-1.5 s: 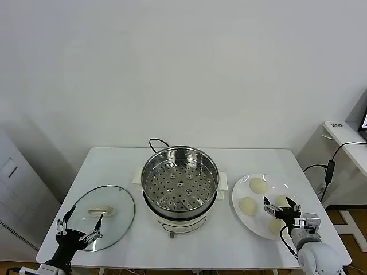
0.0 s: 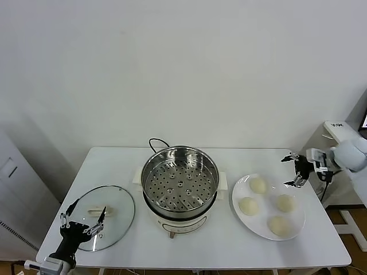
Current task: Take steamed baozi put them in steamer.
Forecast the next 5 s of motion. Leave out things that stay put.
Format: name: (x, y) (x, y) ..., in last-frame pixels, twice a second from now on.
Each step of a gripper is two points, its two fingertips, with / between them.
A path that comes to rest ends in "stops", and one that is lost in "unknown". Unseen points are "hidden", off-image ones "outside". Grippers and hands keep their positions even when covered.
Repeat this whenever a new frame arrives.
white baozi: (259, 185) (259, 185) (259, 185) (257, 184) (244, 161) (223, 161) (200, 167) (182, 172) stops
robot's left gripper: (79, 202)/(104, 209) (79, 200)/(104, 208) (77, 200)/(103, 208) (77, 200)/(103, 208) (74, 197)/(100, 204) stops
robot's right gripper: (281, 165)/(284, 185) (265, 173)/(270, 192) (259, 178)/(264, 195) (259, 179)/(261, 187) (239, 150)/(242, 157) (199, 142)/(205, 147) (181, 163)/(189, 166) (173, 168)/(187, 172) (178, 143)/(197, 154) (232, 142)/(242, 161) (248, 182)/(255, 202)

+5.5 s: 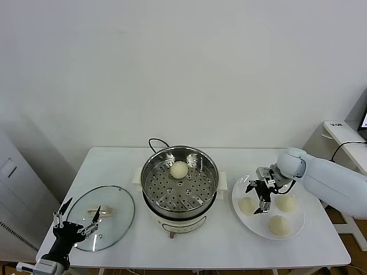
white baozi: (248, 206) (247, 206) (244, 181) (216, 159) (181, 172) (163, 181) (160, 184) stops
robot's left gripper: (72, 201)/(99, 209) (72, 202)/(98, 209) (70, 200)/(97, 207) (71, 198)/(98, 205) (72, 200)/(99, 206) (74, 198)/(101, 204) (75, 198)/(102, 204) (74, 196)/(102, 203) (76, 195)/(103, 203) stops
robot's right gripper: (247, 194)/(253, 214) (247, 201)/(250, 212) (245, 174)/(247, 182) (208, 155)/(210, 164) (175, 172)/(176, 181) (161, 178)/(162, 188) (165, 167)/(166, 188) (211, 143)/(215, 164) (261, 176)/(270, 197) (276, 207)/(288, 229) (277, 214)/(289, 235)

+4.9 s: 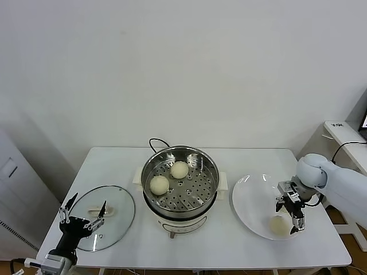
white baozi: (279, 225) (279, 225) (256, 196) (234, 167) (215, 156) (201, 174) (188, 193) (182, 200) stops
robot's right gripper: (278, 213)/(290, 234) (277, 217)/(286, 233) (275, 212)/(279, 220) (243, 152)/(247, 159) (194, 165)/(202, 170) (183, 198)/(191, 199) (174, 198)/(192, 198) (194, 150)/(213, 164) (258, 151)/(268, 171) (284, 181)/(292, 201) (283, 191)/(290, 211)

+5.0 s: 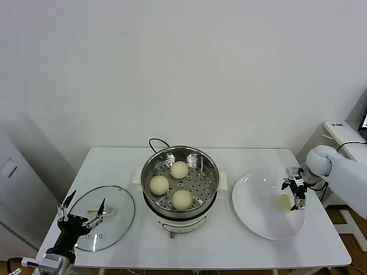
white baozi: (285, 203) (285, 202) (268, 182) (222, 152) (200, 170) (200, 179) stops
robot's left gripper: (76, 194)/(103, 201) (75, 195)/(102, 202) (74, 194)/(101, 201) (75, 191)/(103, 198) (75, 190)/(103, 197) (75, 190)/(103, 196) (76, 189)/(103, 196) (78, 187)/(106, 193) (77, 188)/(105, 194) (73, 194)/(101, 200) (83, 203)/(101, 216)
robot's right gripper: (283, 191)/(290, 211) (285, 197)/(290, 209) (265, 173)/(267, 181) (215, 148)/(217, 157) (200, 169)/(202, 179) (202, 174)/(205, 189) (196, 157)/(197, 177) (204, 100)/(190, 114) (252, 119)/(233, 121) (277, 173)/(256, 170) (297, 198)/(274, 193)

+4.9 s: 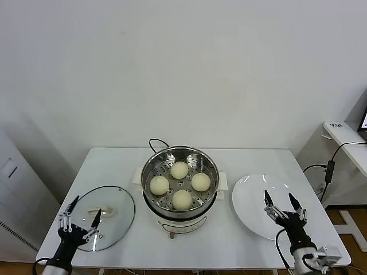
glass lid with cream handle: (101, 218) (101, 218) (101, 218) (101, 216) (96, 203) (87, 182) (104, 175) (139, 176) (173, 178) (180, 178) (179, 178)
robot's left gripper: (79, 199)/(100, 212) (93, 208)/(101, 223) (93, 197)/(98, 210) (95, 196)/(98, 205) (94, 196)/(95, 197) (71, 173)/(72, 174) (111, 153)/(112, 155) (158, 155)/(158, 156) (175, 158)/(175, 159) (174, 159)/(174, 160) (170, 157)/(172, 165)
robot's right gripper: (294, 194)/(271, 190) (308, 206)/(283, 200) (318, 210)/(292, 204) (319, 211)/(293, 205) (320, 210)/(294, 204) (317, 208)/(291, 203) (315, 209)/(289, 206) (317, 214)/(291, 210) (320, 216)/(294, 213) (322, 216)/(296, 213) (320, 214)/(294, 211)

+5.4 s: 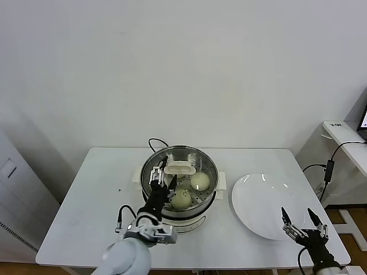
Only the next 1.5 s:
robot's left gripper: (165, 159)/(173, 176) (141, 153)/(162, 169) (105, 174)/(130, 182) (88, 187)/(115, 192)
robot's right gripper: (312, 209)/(287, 207) (295, 190)/(272, 188) (285, 186)/(262, 186) (280, 187)/(257, 187)

